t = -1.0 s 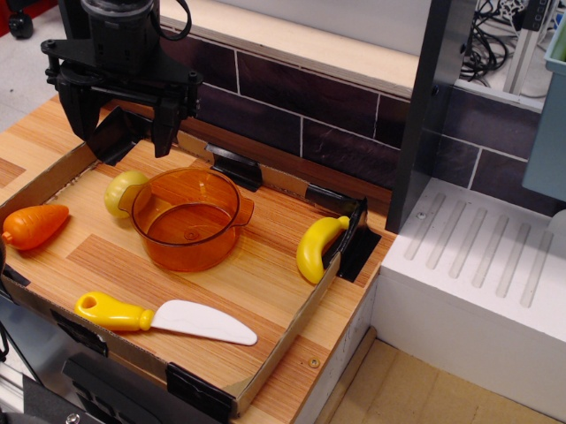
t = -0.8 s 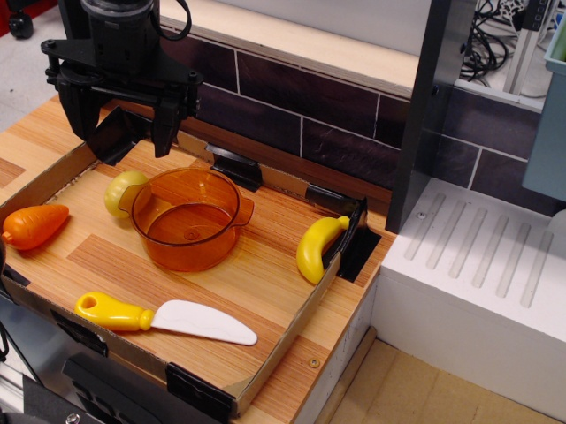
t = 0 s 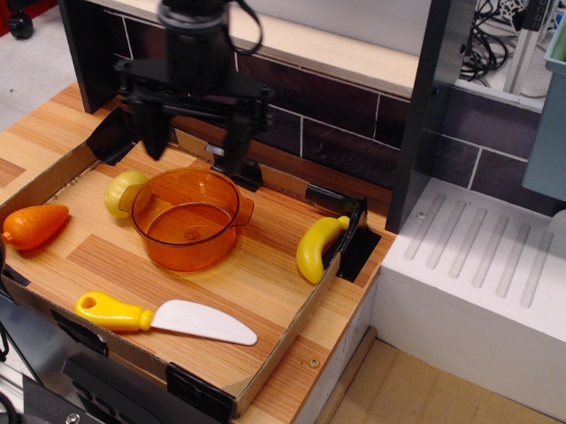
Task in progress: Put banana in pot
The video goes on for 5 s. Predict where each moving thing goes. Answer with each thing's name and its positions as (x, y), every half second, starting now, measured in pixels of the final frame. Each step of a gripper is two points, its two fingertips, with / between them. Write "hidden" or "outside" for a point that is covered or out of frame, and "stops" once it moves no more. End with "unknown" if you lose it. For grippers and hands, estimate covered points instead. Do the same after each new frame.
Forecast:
yellow toy banana: (317, 246) (317, 246) (317, 246) (316, 246) (313, 245) (316, 233) (318, 210) (245, 208) (172, 207) (176, 219) (180, 231)
black robot gripper: (156, 159)/(232, 173) (221, 177)/(291, 193) (274, 210)/(337, 235) (278, 222)/(333, 245) (286, 229)/(332, 248) (294, 224)/(332, 238) (300, 208)/(336, 218) (227, 205)/(262, 216) (154, 202)/(187, 213) (150, 178)/(203, 190) (147, 154)/(219, 167)

